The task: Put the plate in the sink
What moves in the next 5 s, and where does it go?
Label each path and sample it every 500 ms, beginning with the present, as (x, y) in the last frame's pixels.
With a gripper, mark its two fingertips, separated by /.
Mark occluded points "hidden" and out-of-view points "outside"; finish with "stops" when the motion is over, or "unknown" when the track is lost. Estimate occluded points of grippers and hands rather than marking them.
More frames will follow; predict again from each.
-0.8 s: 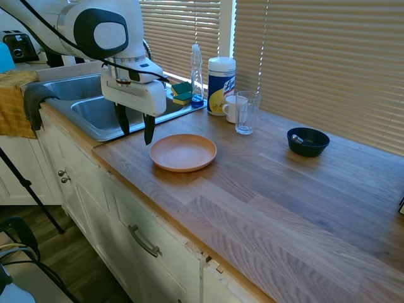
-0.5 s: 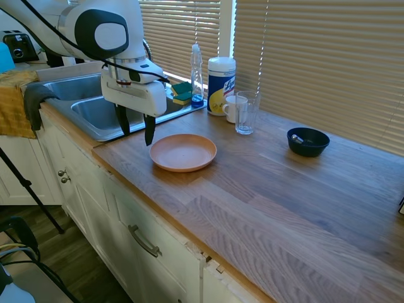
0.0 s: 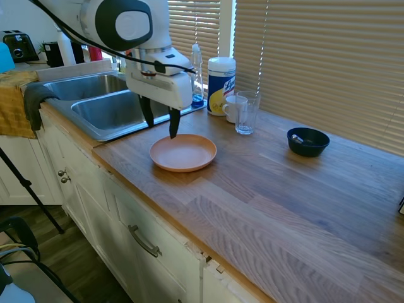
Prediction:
orange plate: (183, 153) (183, 153) (183, 153) (183, 153) (182, 152) (179, 151) (176, 149) (174, 146) (167, 129) (148, 106) (129, 101)
robot gripper: (151, 127)/(172, 138) (184, 135)/(206, 149) (188, 144)/(211, 159) (186, 151)/(209, 168) (183, 153)/(205, 169) (189, 157)/(202, 166) (195, 158)/(200, 162) (195, 152)/(198, 156) (190, 133)/(192, 136) (170, 107)/(172, 111) (148, 98)/(151, 101)

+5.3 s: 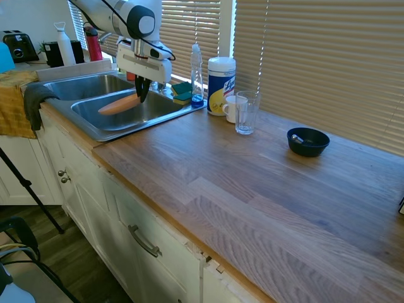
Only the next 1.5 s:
robot gripper: (139, 98)/(141, 102) (139, 107)/(142, 111) (139, 116)/(143, 119) (139, 123)/(144, 126)

